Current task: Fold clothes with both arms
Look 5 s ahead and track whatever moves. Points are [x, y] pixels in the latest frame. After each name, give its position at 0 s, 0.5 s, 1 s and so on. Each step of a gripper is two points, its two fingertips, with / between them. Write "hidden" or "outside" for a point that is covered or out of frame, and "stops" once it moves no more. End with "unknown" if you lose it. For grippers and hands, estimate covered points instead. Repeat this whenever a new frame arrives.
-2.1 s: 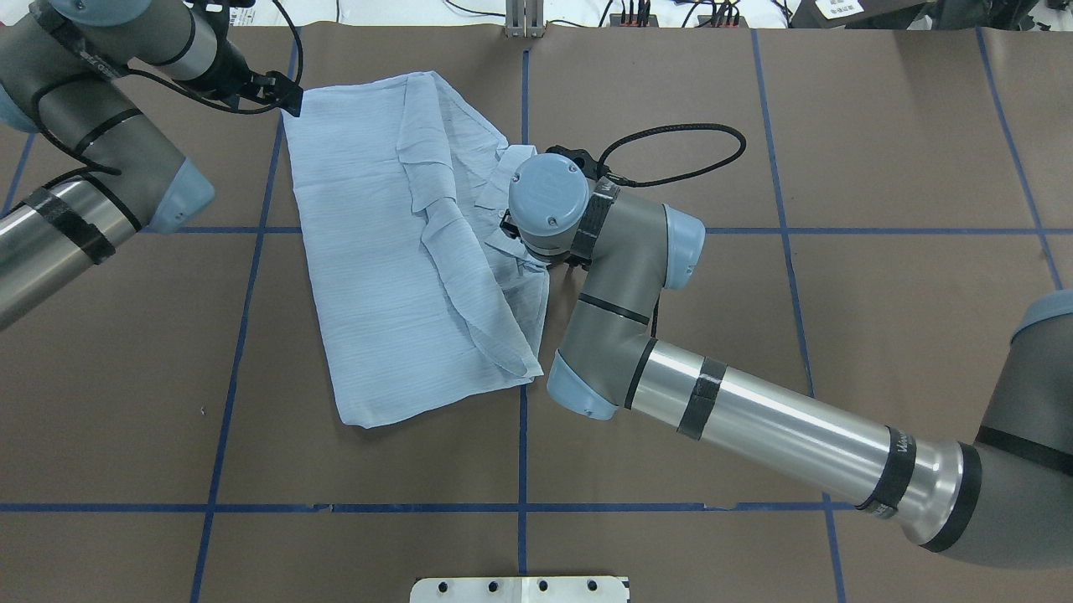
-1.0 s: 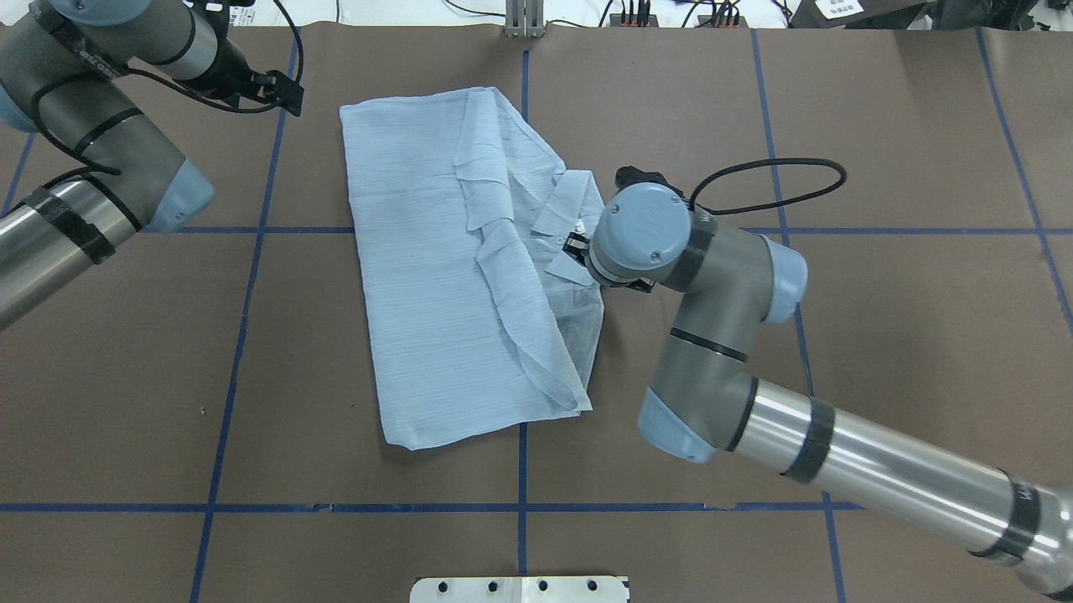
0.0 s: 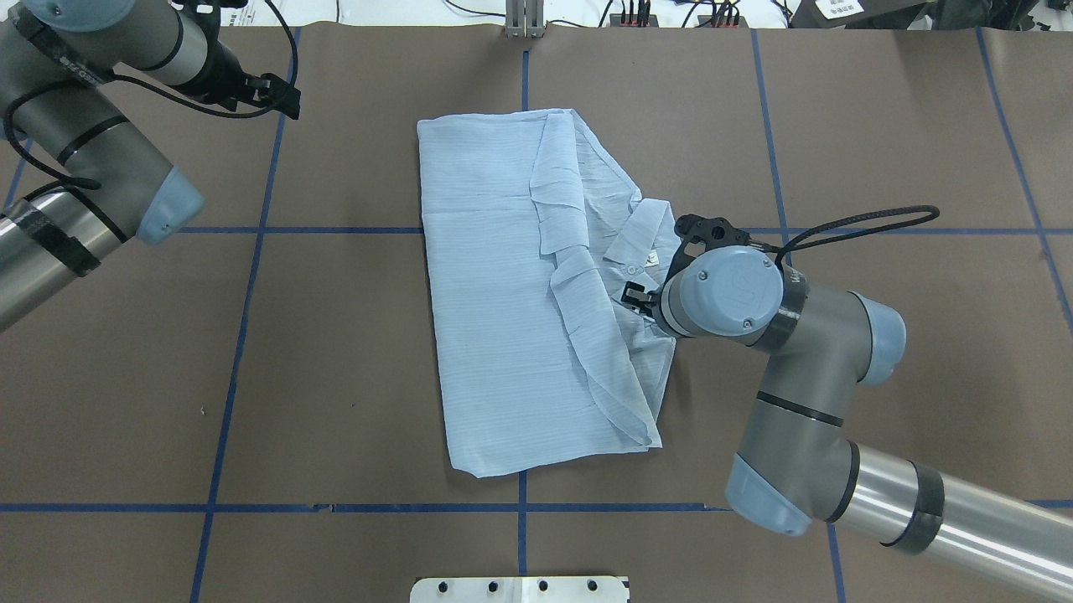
robot's left gripper: [239, 105]/[296, 113] [242, 117]/[298, 125] [244, 121]/[300, 129] [245, 123]/[301, 131] [245, 123]/[301, 132] [247, 124]/[303, 133] [249, 126]/[304, 135] [250, 127]/[305, 136] [254, 130]/[309, 140] stops
robot's right gripper: [645, 309]/[677, 320] [569, 313]/[633, 318] [554, 369]/[617, 359] [579, 380]/[637, 354] [585, 382]/[641, 355] [594, 380]/[649, 352] [648, 344]/[701, 312] [707, 334]/[763, 301] [626, 308]/[684, 283] [600, 317]/[655, 293] [612, 325]/[668, 300]

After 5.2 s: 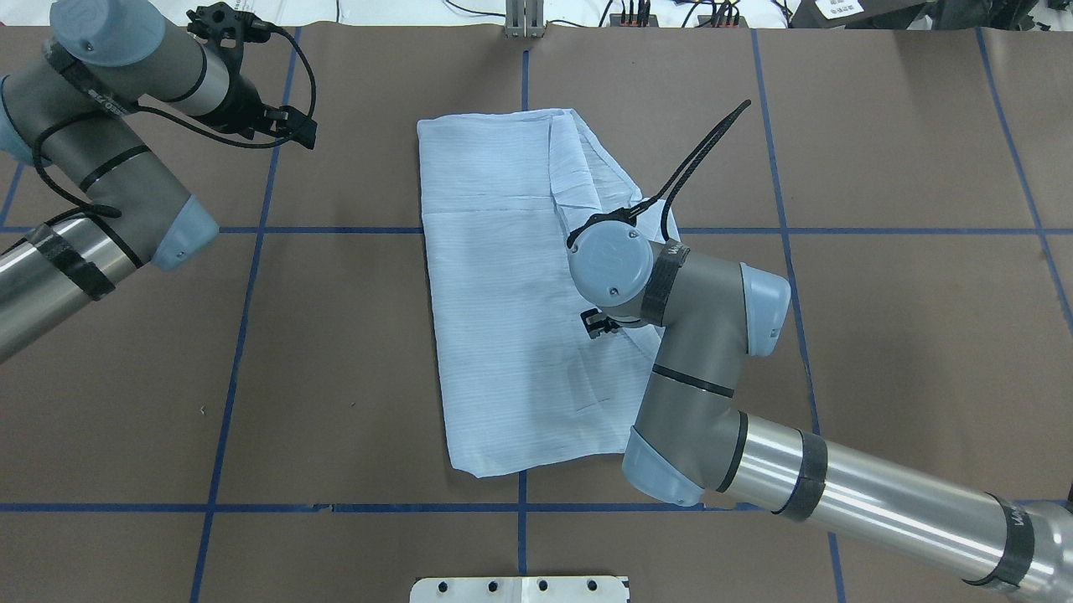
robot's left gripper: [256, 133]/[312, 143] [257, 133]/[312, 142] [259, 132]/[315, 141] [309, 182]/[365, 183] [385, 322]/[444, 315] [414, 404]/[475, 394] [434, 433]/[481, 427] [452, 440]/[478, 437] [454, 446]/[476, 444] [455, 453]/[477, 451] [464, 455]/[471, 454]
robot's right gripper: [616, 326]/[670, 301] [659, 297]/[712, 266] [754, 261]/[807, 224] [715, 249]/[774, 229] [693, 246]/[755, 240] [687, 251]/[749, 246] [684, 254]/[746, 249] [683, 255]/[745, 251] [682, 258]/[744, 253] stops

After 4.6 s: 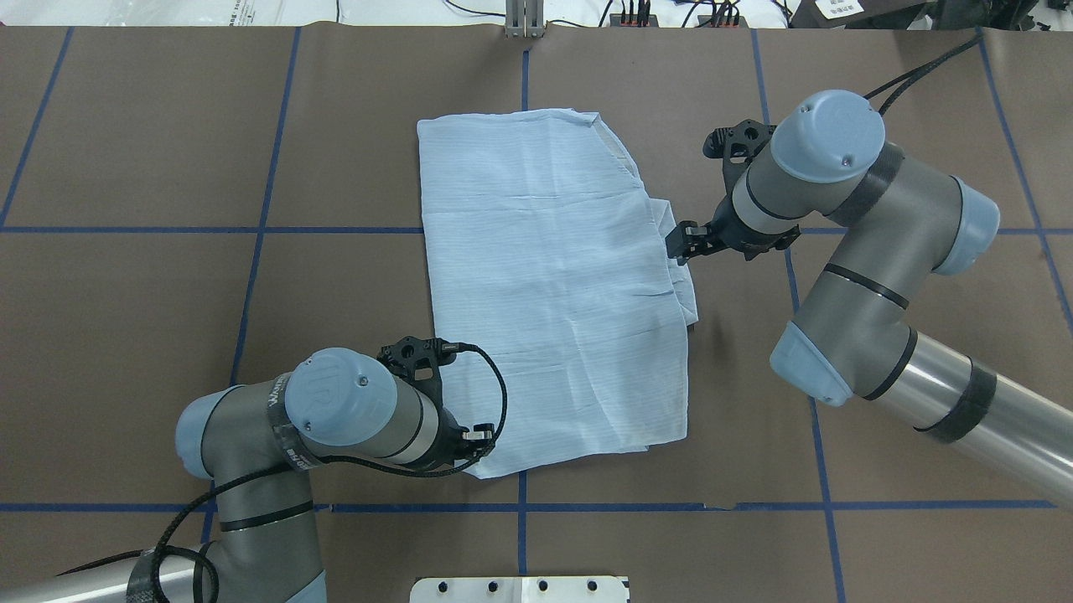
light blue shirt: [550, 295] [550, 295] [550, 295] [550, 295] [550, 295] [550, 295] [550, 295] [550, 295] [548, 296] [547, 327] [545, 334]
robot's left gripper: [456, 455]/[478, 452] [467, 454]/[468, 454] [468, 455]/[469, 454] [471, 455]/[472, 455] [471, 455]/[472, 455] [471, 455]/[472, 455] [472, 455]/[473, 455] [472, 455]/[473, 455] [475, 455]/[475, 455] [472, 473]/[473, 473] [451, 477]/[453, 476]
robot's right gripper: [681, 260]/[743, 255] [678, 270]/[740, 271] [648, 353]/[710, 382] [619, 419]/[672, 461] [623, 430]/[668, 473] [611, 423]/[651, 463] [609, 423]/[643, 458] [616, 433]/[621, 439] [609, 428]/[610, 429] [605, 455]/[605, 456] [603, 480]/[604, 481]

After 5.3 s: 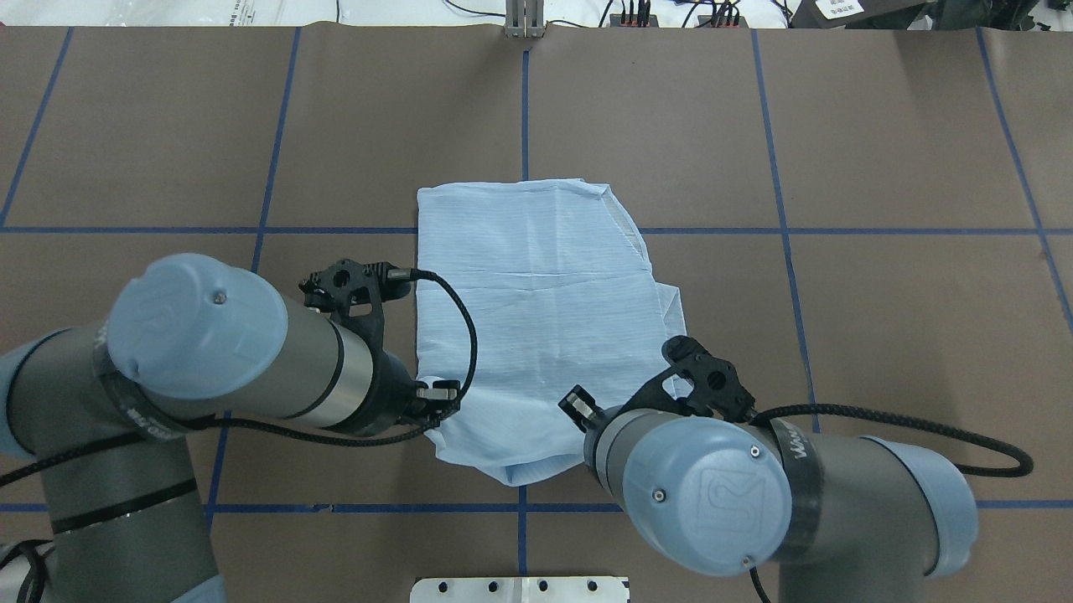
light blue shirt: [543, 332] [543, 300] [542, 286] [541, 275] [540, 270] stops
robot's left gripper: [436, 417]/[437, 417] [430, 315]/[431, 315] [434, 249]/[435, 249] [436, 206]/[437, 205] [434, 196]/[435, 196] [404, 176]/[428, 176] [322, 160]/[380, 169] [275, 165]/[333, 182] [177, 141]/[236, 171] [39, 126]/[100, 160] outside
robot's right gripper: [597, 434]/[598, 435] [571, 343]/[571, 344] [554, 246]/[554, 247] [558, 197]/[558, 197] [556, 192]/[557, 192] [549, 189]/[569, 199] [526, 184]/[583, 204] [554, 195]/[615, 201] [716, 179]/[781, 168] [876, 198]/[942, 177] [1059, 244]/outside

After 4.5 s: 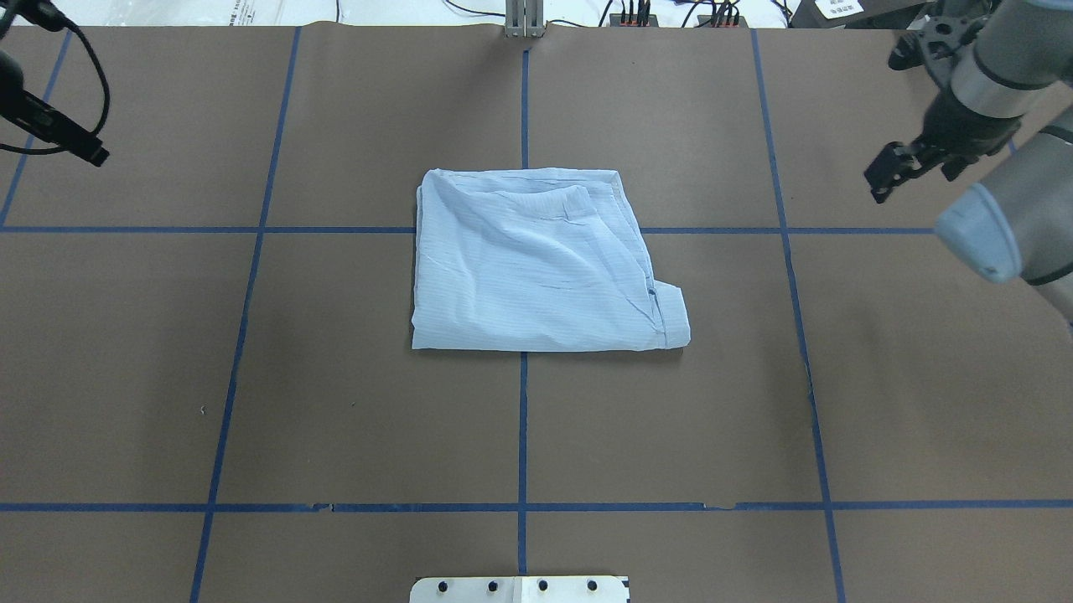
robot's left gripper: [41, 126]/[101, 160] outside outside outside outside outside outside outside outside outside outside
robot's right gripper: [875, 198]/[941, 177] [1058, 244]/outside outside outside outside outside outside stops

